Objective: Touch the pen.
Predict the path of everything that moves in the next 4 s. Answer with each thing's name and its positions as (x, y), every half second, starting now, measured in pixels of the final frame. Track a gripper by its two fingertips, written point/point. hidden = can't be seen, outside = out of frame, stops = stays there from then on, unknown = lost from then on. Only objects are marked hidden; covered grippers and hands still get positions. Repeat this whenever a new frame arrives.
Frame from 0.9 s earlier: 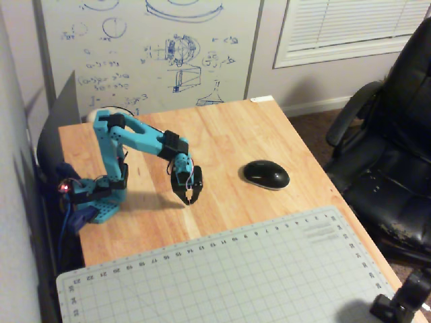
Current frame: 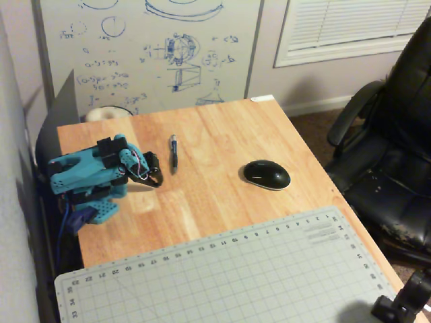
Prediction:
black robot gripper: (158, 187)/(160, 186) (164, 168)/(167, 167) (171, 149)/(173, 148) (173, 150)/(175, 149) stops

